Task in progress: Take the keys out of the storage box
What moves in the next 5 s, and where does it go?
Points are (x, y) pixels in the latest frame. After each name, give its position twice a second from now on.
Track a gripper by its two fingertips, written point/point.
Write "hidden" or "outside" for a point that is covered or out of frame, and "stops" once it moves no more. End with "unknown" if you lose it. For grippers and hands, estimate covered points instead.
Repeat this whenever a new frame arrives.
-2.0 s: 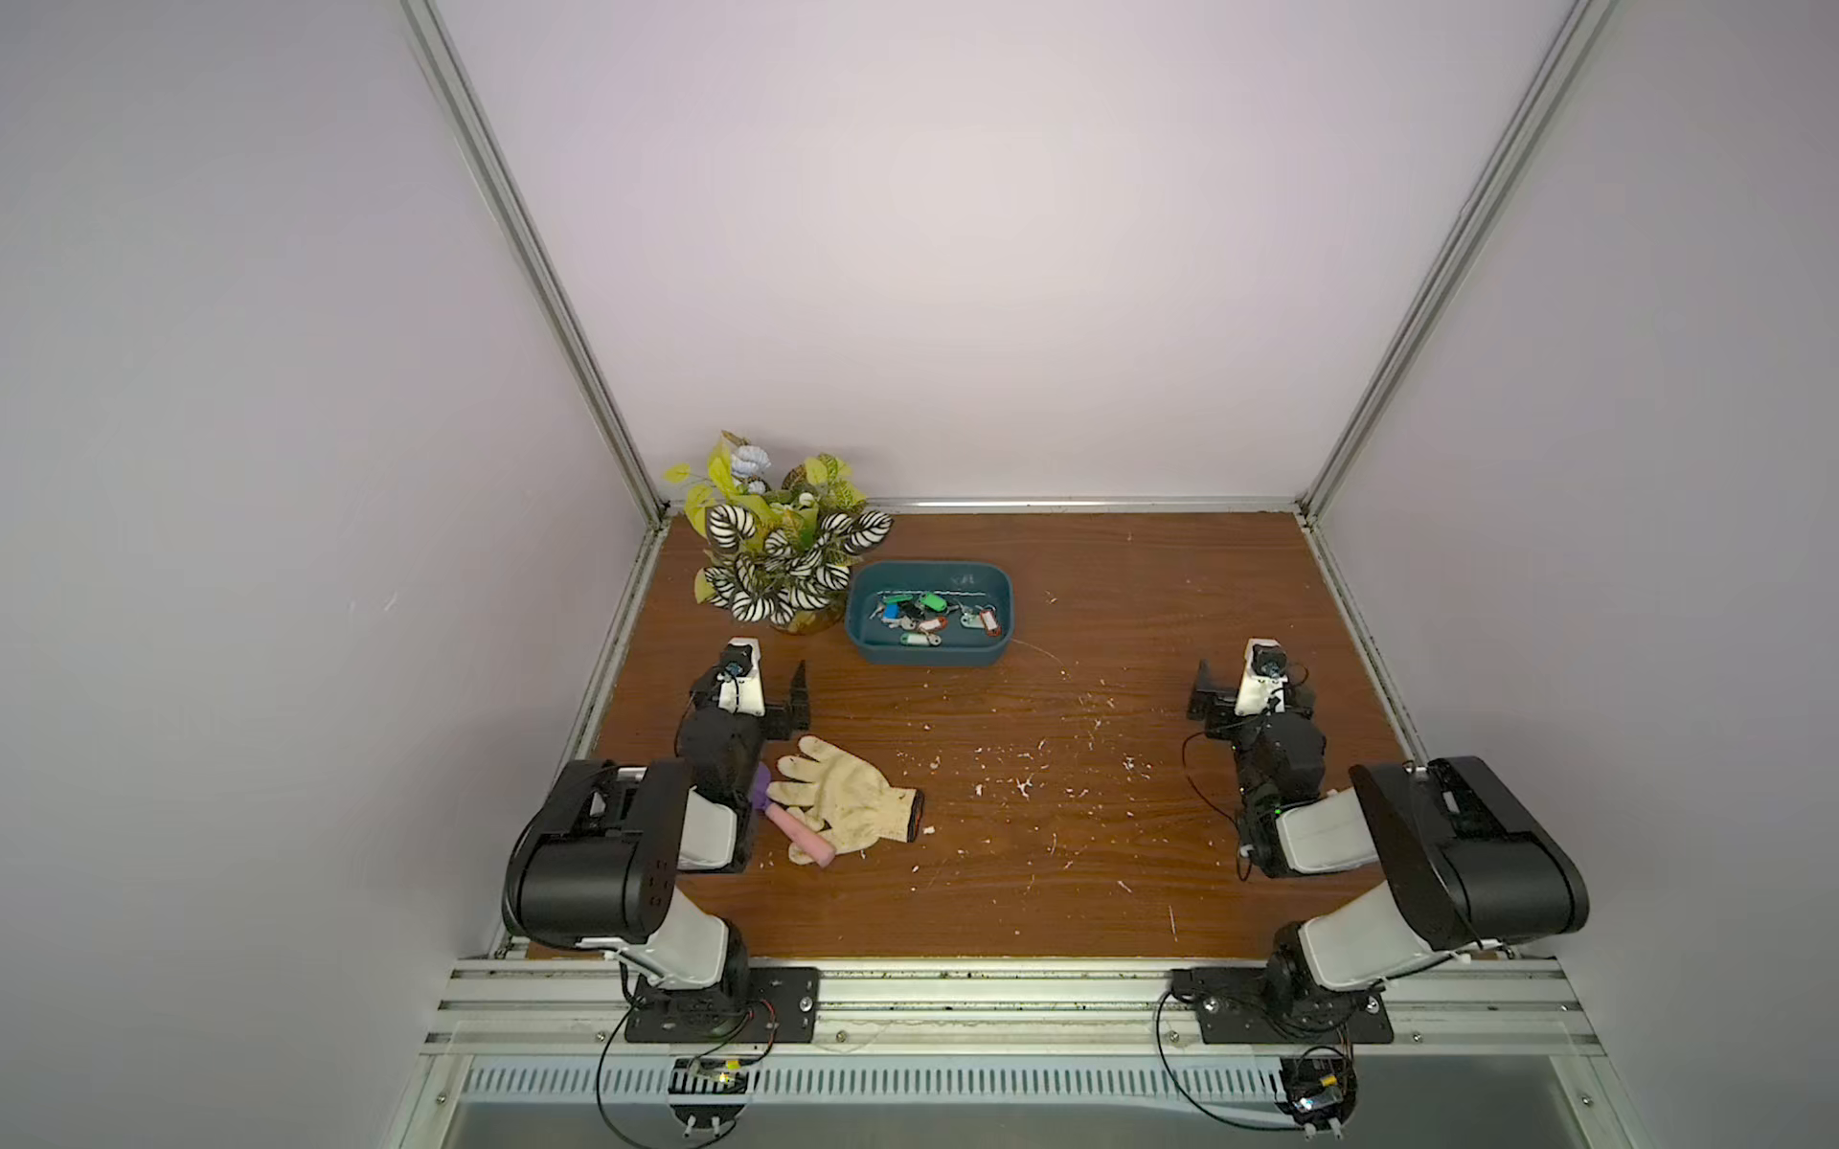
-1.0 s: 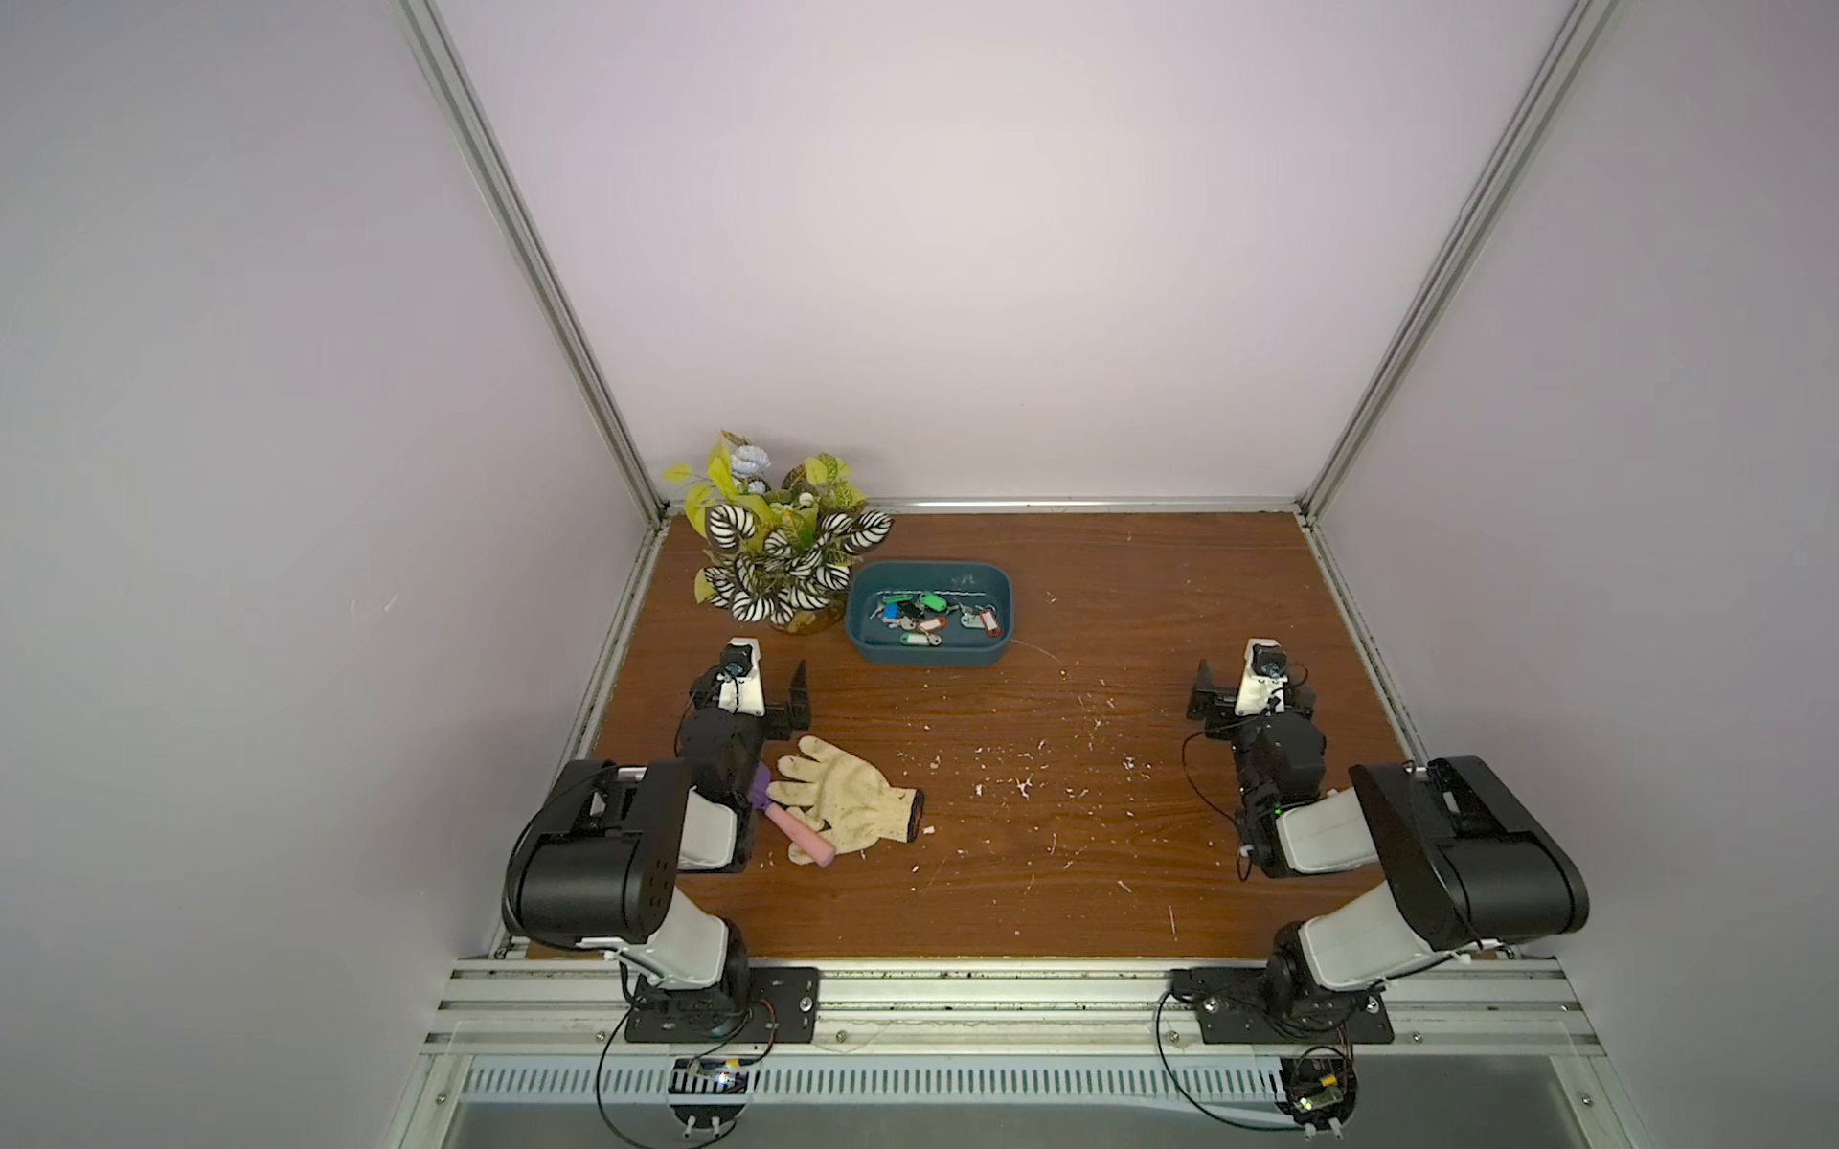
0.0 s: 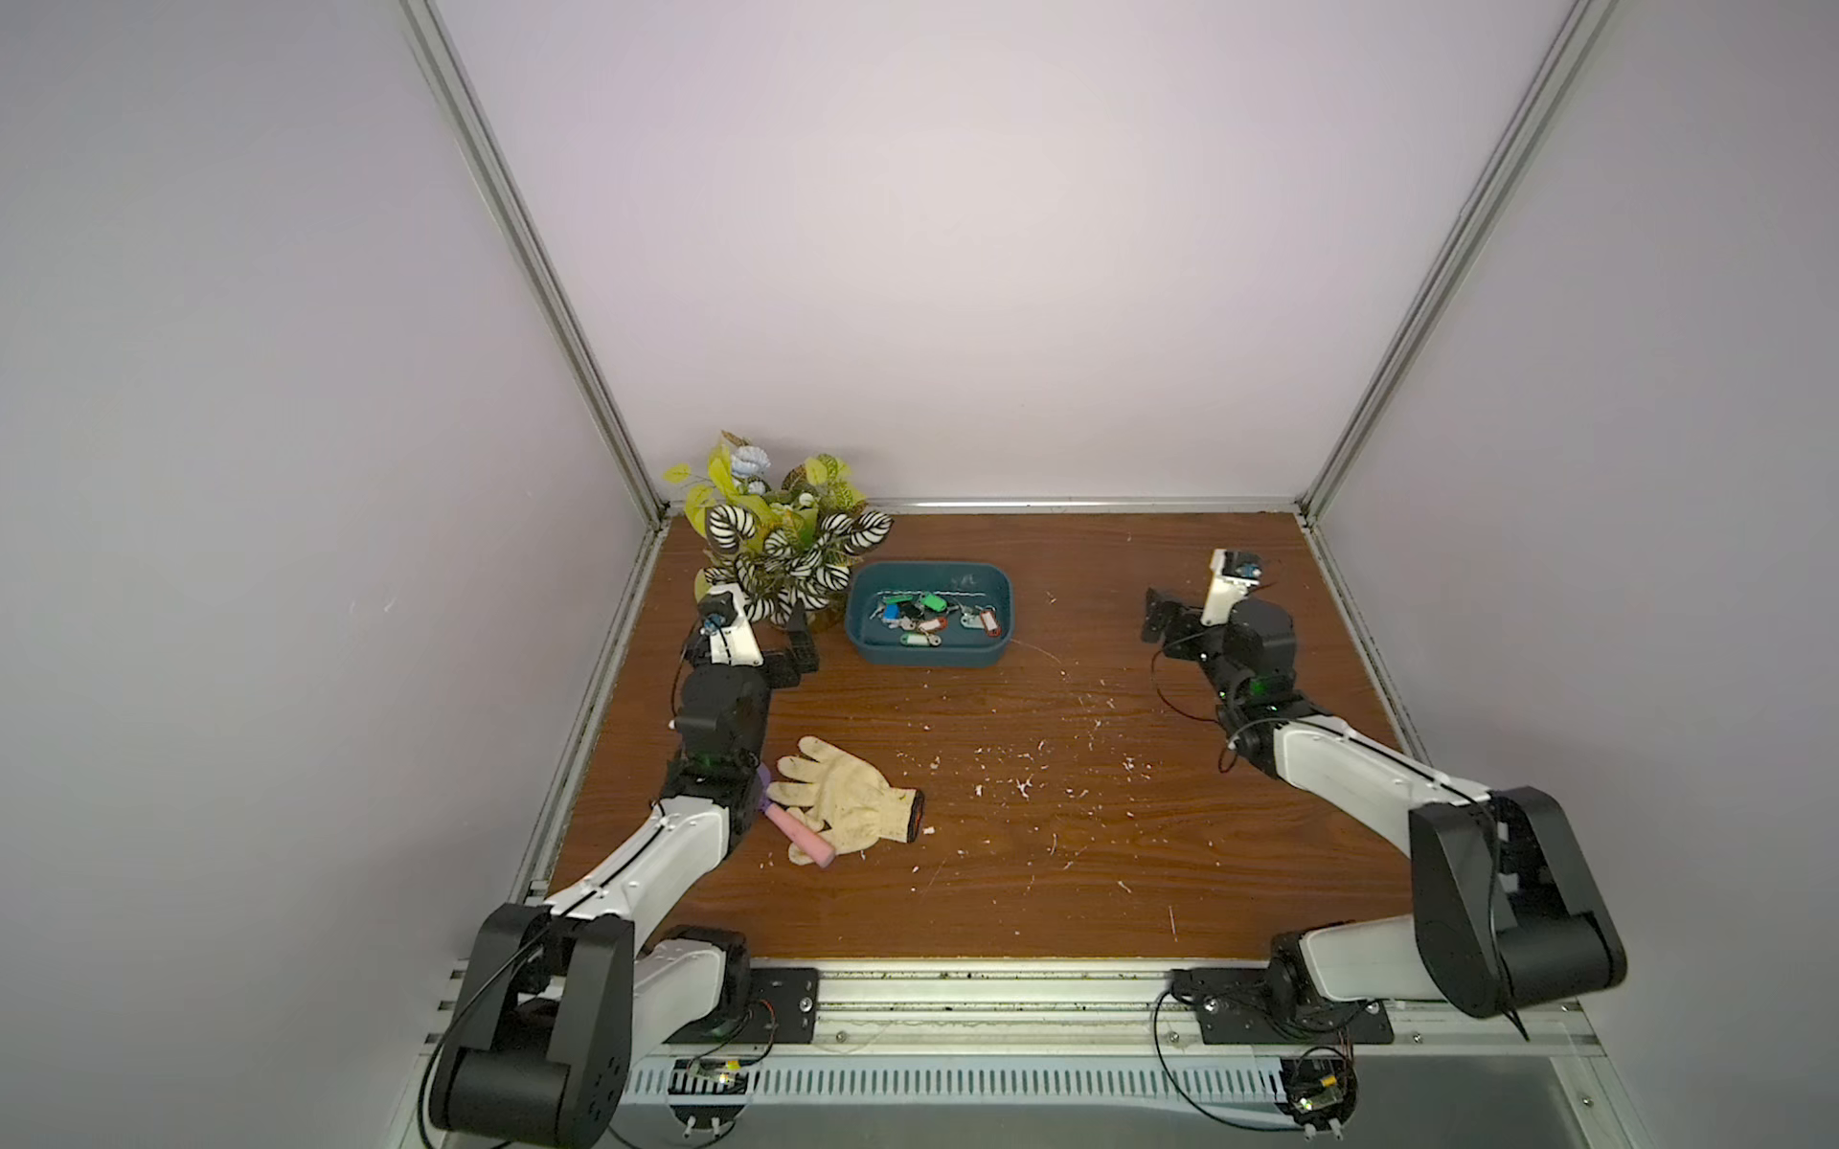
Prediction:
teal storage box: (928, 612) (928, 612) (931, 612) (948, 613) (987, 614) (1026, 612) stops
key with black tag: (919, 612) (919, 612) (921, 612) (936, 613) (973, 614) (1014, 612) stops
key with black tag: (905, 606) (905, 606) (908, 606) (924, 607) (961, 608) (1000, 606) stops
key with green tag: (931, 600) (931, 600) (933, 600) (947, 601) (984, 602) (1023, 600) (1023, 600) (1023, 600) hidden hidden hidden
robot's left gripper: (732, 611)/(803, 603) (773, 627)/(837, 624) (793, 631)/(853, 633) (794, 634)/(853, 636) (802, 633)/(858, 637) (810, 632)/(864, 636) (855, 621)/(905, 628) (895, 603)/(954, 611) stops
robot's right gripper: (1148, 591)/(1212, 600) (999, 579)/(1055, 572) (992, 590)/(1015, 587) (1015, 588)/(1026, 587) (1070, 604)/(1079, 605) (1095, 594)/(1109, 596) (1055, 561)/(1082, 558) (987, 617)/(1005, 609) (1008, 601)/(1024, 594) stops

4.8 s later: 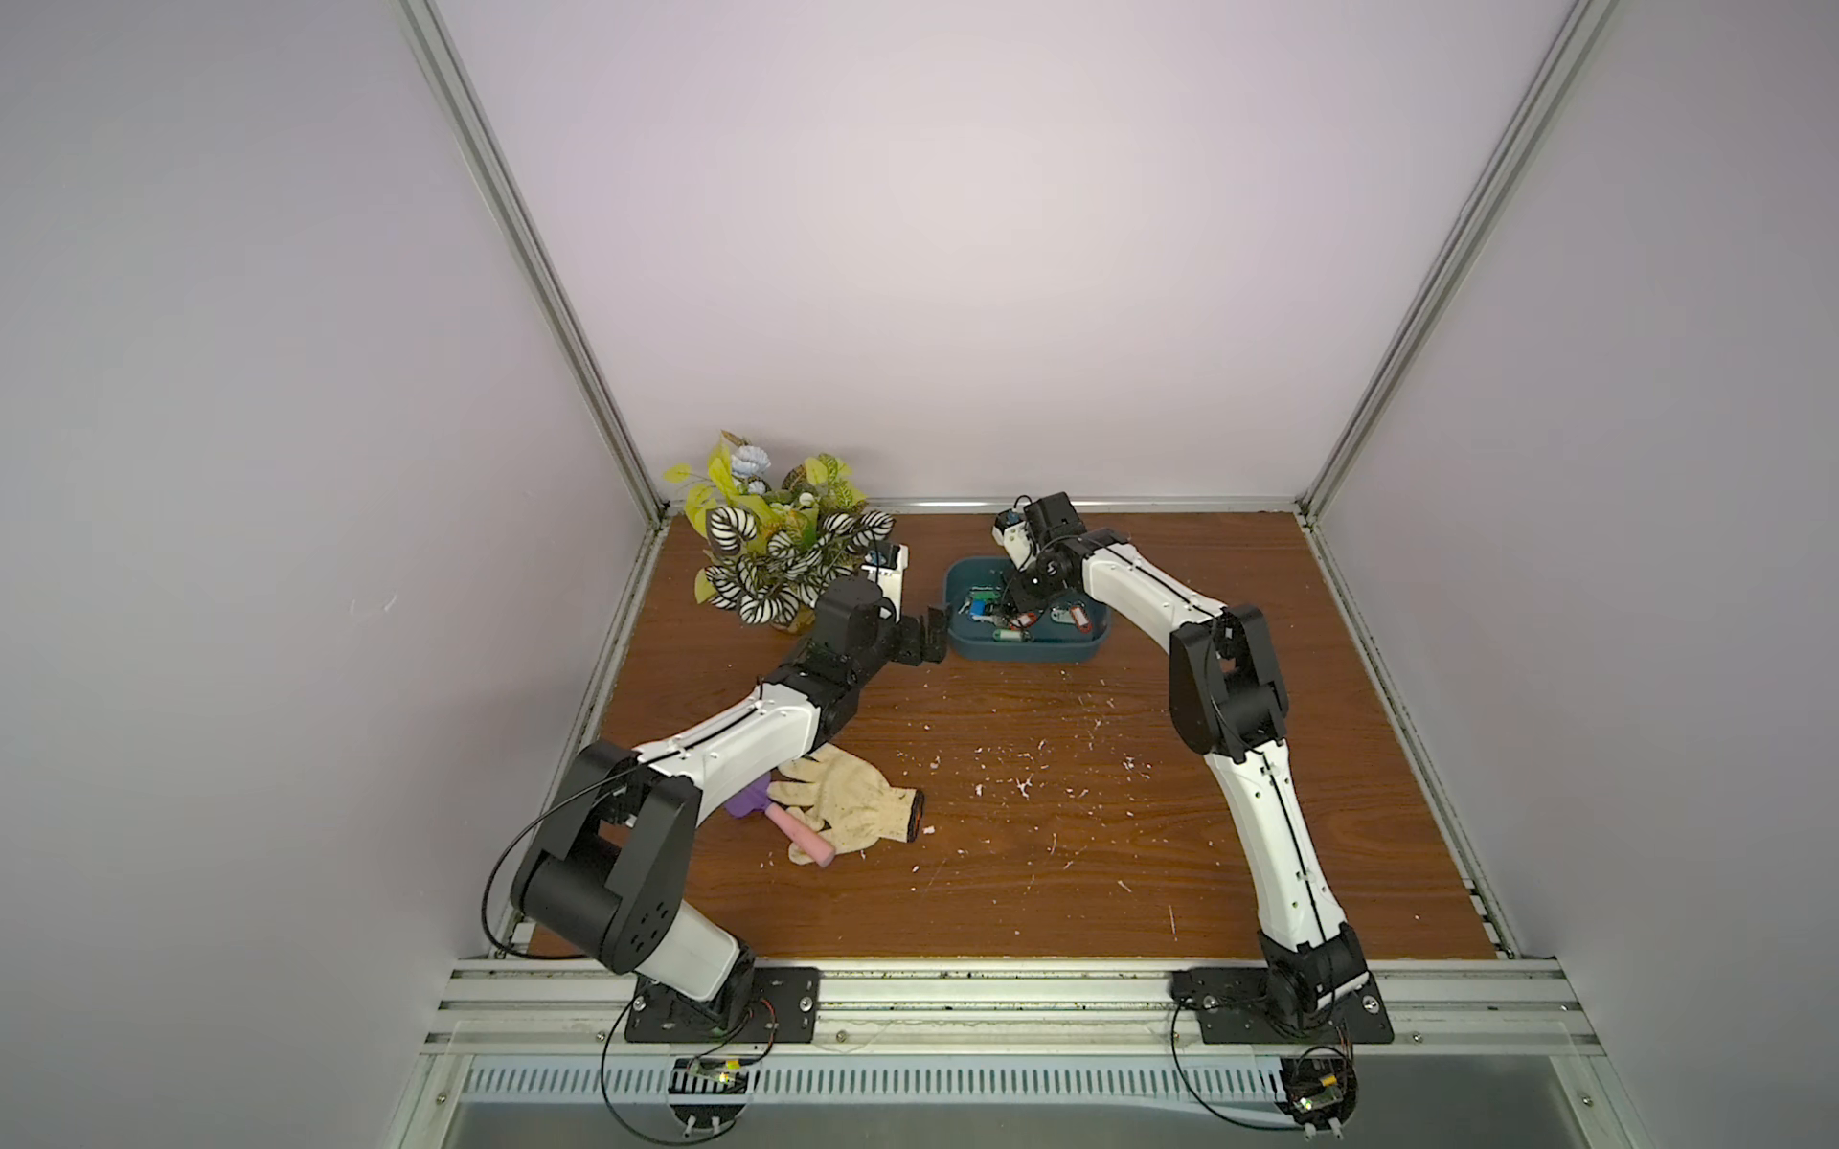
key with black tag: (1017, 609) (1018, 602) (1019, 596) (1023, 592) (1054, 595) (1098, 724) (1092, 718) stops
robot's left gripper: (889, 598)/(951, 608) (889, 598)/(951, 609) (890, 598)/(951, 609) (891, 597)/(952, 608) (892, 597)/(953, 608) (924, 585)/(986, 600) (949, 577)/(1011, 597) (971, 564)/(1031, 586) (1011, 557)/(1065, 577) (1026, 584)/(1070, 602) (1035, 600)/(1059, 610)
robot's right gripper: (1008, 593)/(1021, 588) (1015, 592)/(1017, 591) (1013, 581)/(1014, 581) (1009, 567)/(1010, 567) (1040, 559)/(1041, 558) (1097, 698)/(1098, 698) (1079, 690)/(1080, 690) (1084, 675)/(1101, 674) (1126, 601)/(1158, 600) stops

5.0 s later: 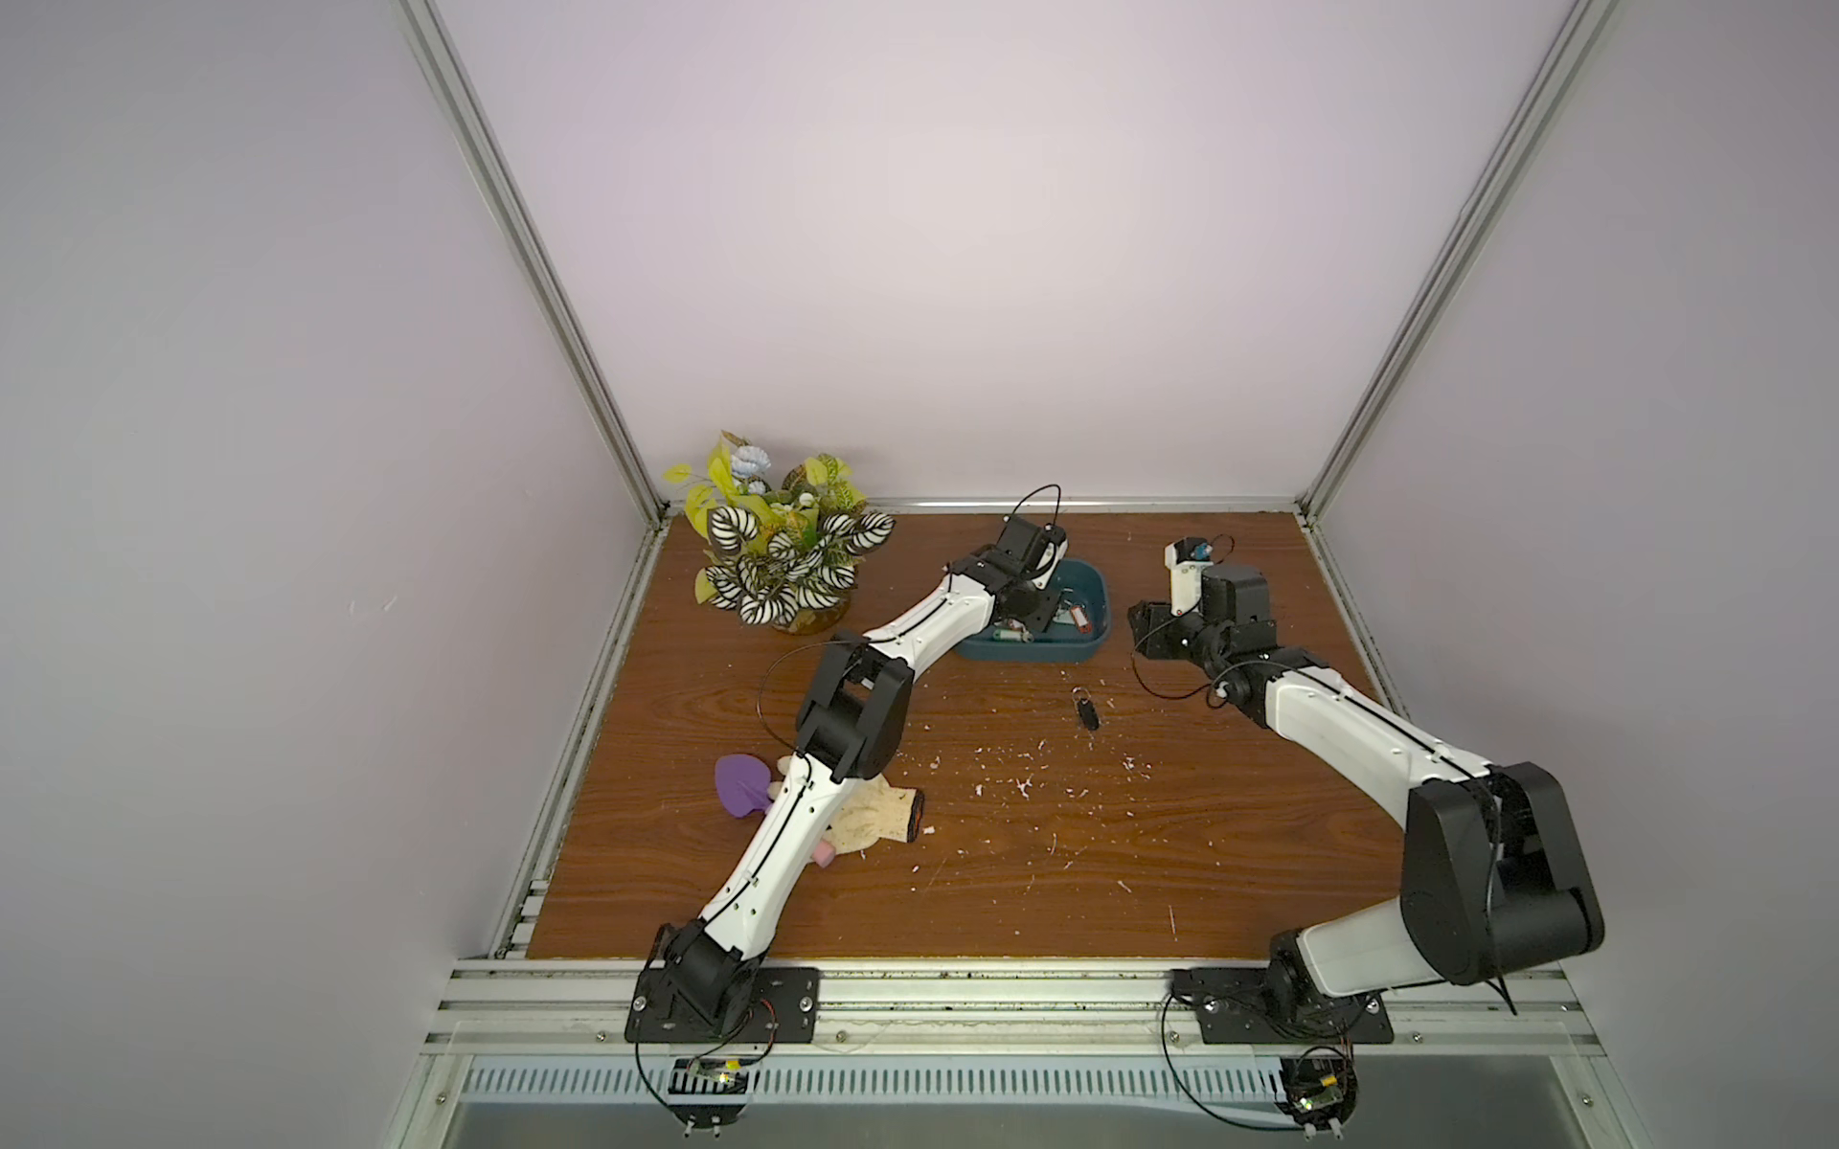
key with black tag: hidden hidden hidden (1000, 606) (1001, 605) (1006, 597) (1010, 590) (1029, 635) (1037, 689) (1037, 728) (1034, 724)
robot's left gripper: (1035, 600)/(1059, 610) (1039, 600)/(1048, 604) (999, 578)/(1030, 589) (1001, 599)/(1026, 606) (1014, 602)/(1026, 604) (1019, 603)/(1019, 603) (1020, 573)/(1020, 573) (1016, 597)/(1016, 597) (1035, 707)/(1035, 707) (1033, 710)/(1034, 711) (984, 665)/(1034, 684)
robot's right gripper: (1132, 610)/(1164, 611) (1131, 610)/(1162, 611) (1120, 618)/(1150, 619) (1119, 617)/(1149, 618) (1119, 617)/(1148, 618) (1119, 617)/(1148, 618) (1116, 615)/(1146, 616) (1113, 616)/(1142, 617) (1106, 612)/(1162, 614) (1118, 613)/(1178, 615) (1092, 614)/(1150, 609)

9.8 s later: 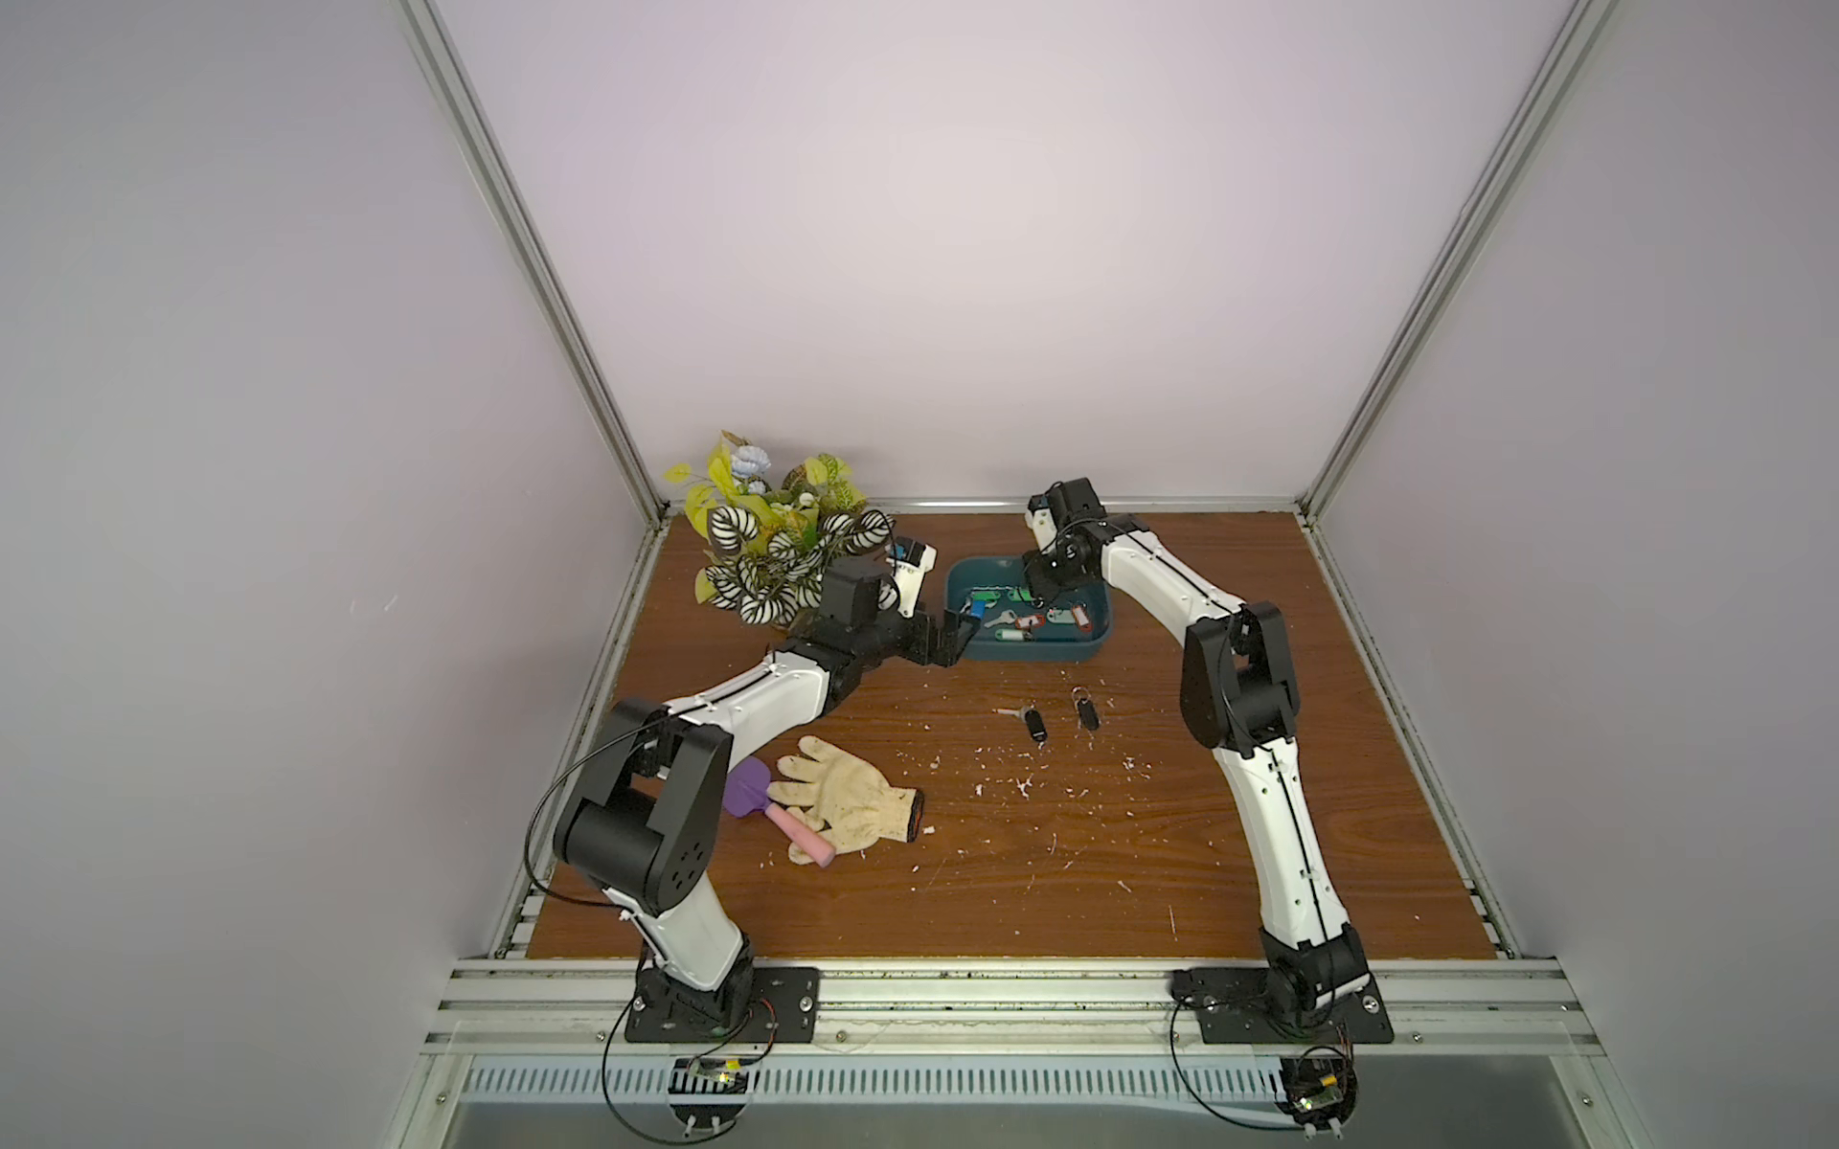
key with green tag: (1026, 597) (1026, 597) (1026, 597) (1025, 602) (1023, 609) (1023, 609) (1023, 608) (1023, 606) (1026, 603) (1044, 608) (1075, 656)
robot's right gripper: (1038, 578)/(1038, 578) (1024, 598)/(1047, 593) (1030, 596)/(1041, 593) (1034, 585)/(1035, 585) (1029, 577)/(1037, 575) (1011, 598)/(1028, 593) (1016, 596)/(1033, 590) (1019, 586)/(1026, 584) (1027, 584)/(1027, 584) (1041, 569)/(1041, 568) (1078, 620)/(1079, 620)

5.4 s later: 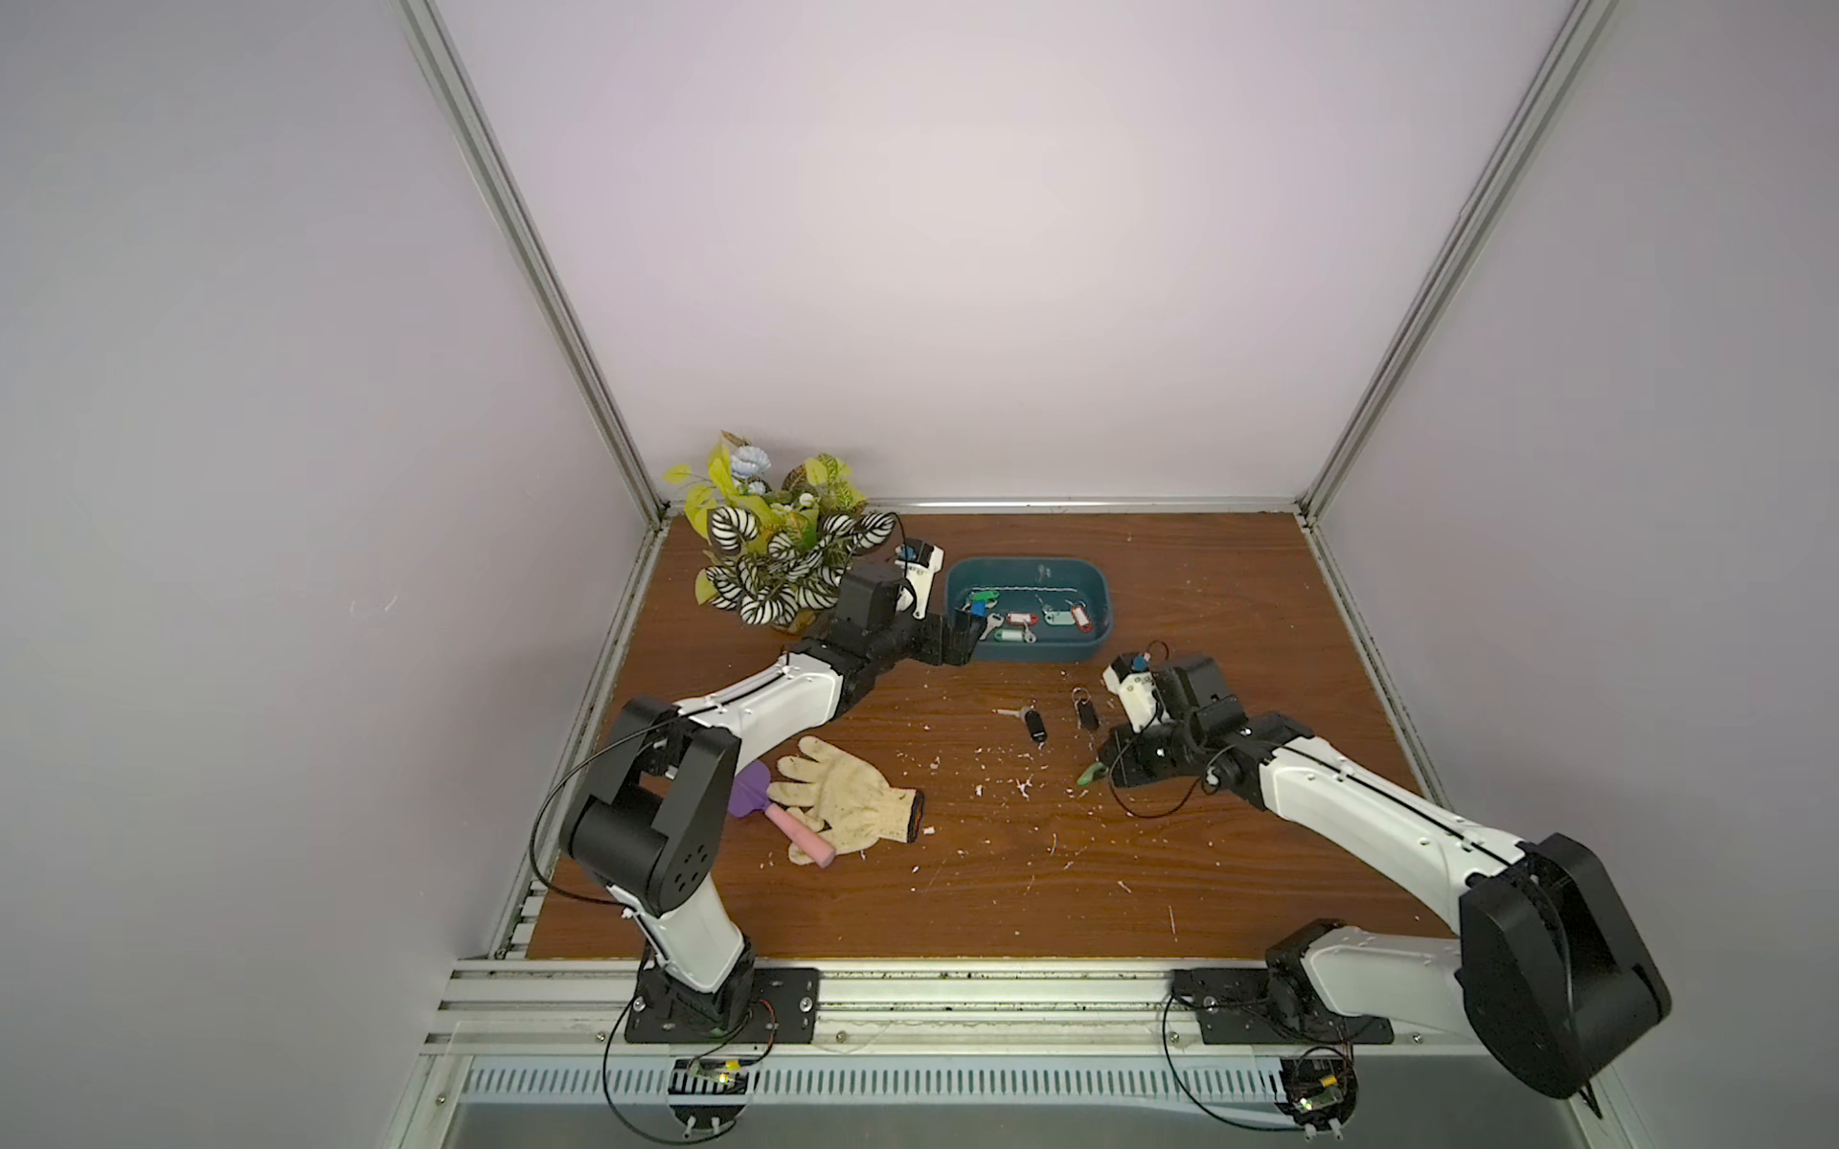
robot's left gripper: (933, 610)/(986, 622) (937, 594)/(993, 603) (965, 575)/(1020, 586) (976, 583)/(1010, 591) (970, 585)/(995, 589) (962, 586)/(993, 591) (949, 583)/(981, 589) (944, 589)/(976, 593) (961, 582)/(987, 584) (973, 584)/(1003, 587) (953, 571)/(986, 574)
robot's right gripper: (1102, 751)/(1103, 751) (1096, 769)/(1120, 767) (1095, 663)/(1132, 659) (1107, 646)/(1168, 645) (1100, 640)/(1159, 639) (1092, 644)/(1148, 643) (1085, 643)/(1140, 641) stops

